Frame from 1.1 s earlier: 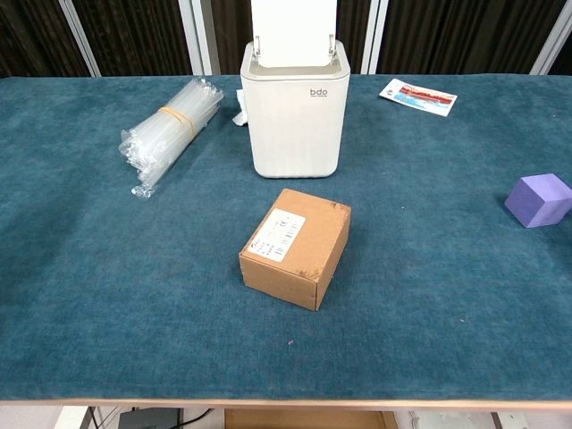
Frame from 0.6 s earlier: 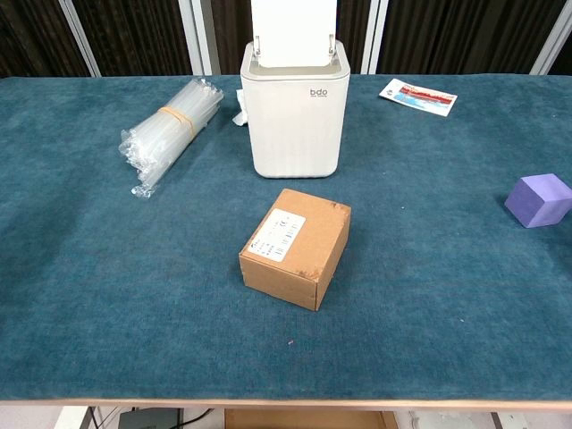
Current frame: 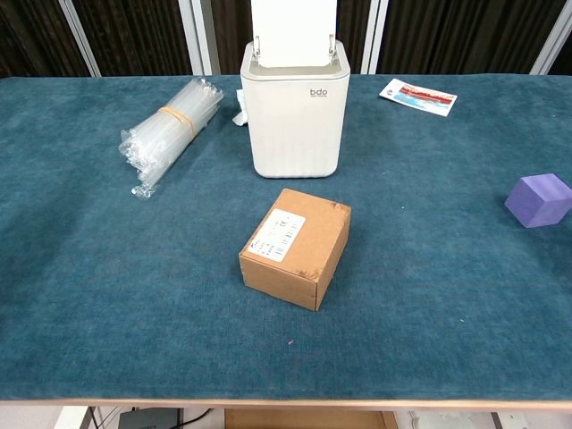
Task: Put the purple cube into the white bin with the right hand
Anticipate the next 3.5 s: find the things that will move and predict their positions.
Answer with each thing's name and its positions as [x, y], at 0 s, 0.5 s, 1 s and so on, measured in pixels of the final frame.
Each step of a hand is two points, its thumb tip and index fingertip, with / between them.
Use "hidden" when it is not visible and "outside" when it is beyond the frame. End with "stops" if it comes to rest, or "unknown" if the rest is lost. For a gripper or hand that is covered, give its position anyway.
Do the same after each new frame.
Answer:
purple cube: [540, 200] [540, 200] [548, 203] [536, 85] [431, 4] [329, 13] hidden hidden
right robot hand: outside [559, 209]/[492, 142] [534, 222]/[518, 208] [513, 104]/[503, 83] [410, 6]/[396, 0] [309, 17]/[294, 10] [333, 60]/[320, 6] [534, 33]/[545, 0]

